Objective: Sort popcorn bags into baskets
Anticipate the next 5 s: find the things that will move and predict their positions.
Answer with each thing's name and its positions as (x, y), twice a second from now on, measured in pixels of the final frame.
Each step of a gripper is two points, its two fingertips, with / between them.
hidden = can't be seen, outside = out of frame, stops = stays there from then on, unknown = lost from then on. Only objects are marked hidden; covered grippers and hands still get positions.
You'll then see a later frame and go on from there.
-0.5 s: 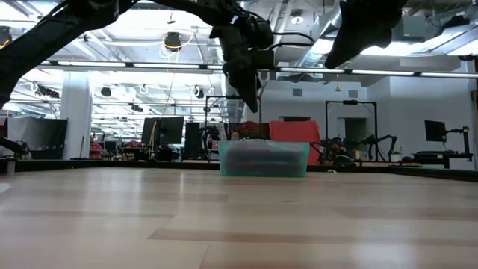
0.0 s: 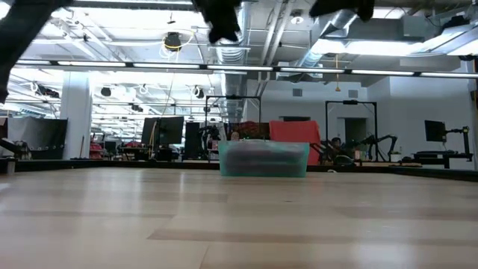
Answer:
robot's left gripper: (240, 47)/(241, 39) outside (207, 50)/(209, 43) (155, 63)/(157, 55) (133, 92)/(135, 86) stops
robot's right gripper: (311, 14)/(311, 16) (365, 31)/(366, 32) (376, 74)/(376, 76) (375, 82)/(375, 83) (373, 85)/(373, 86) (367, 78)/(367, 80) stops

